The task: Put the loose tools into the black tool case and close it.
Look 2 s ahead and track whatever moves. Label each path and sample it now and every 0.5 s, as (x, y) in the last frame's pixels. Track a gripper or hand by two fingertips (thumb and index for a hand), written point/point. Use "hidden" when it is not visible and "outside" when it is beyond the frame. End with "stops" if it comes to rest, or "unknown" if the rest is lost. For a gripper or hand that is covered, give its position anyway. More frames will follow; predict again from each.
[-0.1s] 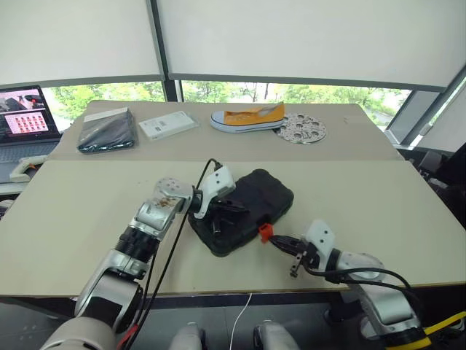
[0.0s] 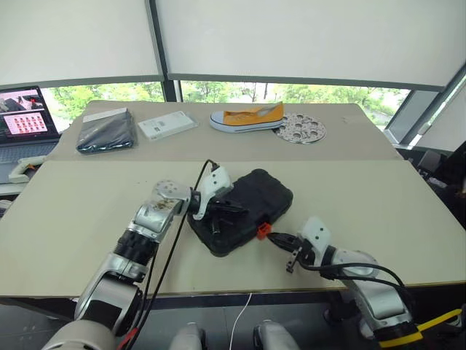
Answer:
red tool case latch: (264, 230) (260, 229) (256, 228) stops
right gripper: (267, 236)/(268, 233) (261, 230)/(262, 227) (255, 224)/(256, 221) (252, 223)/(253, 220) (254, 230)/(255, 228)
human hand on the left: outside outside outside (463, 184)/(446, 183) (462, 177)/(444, 170)

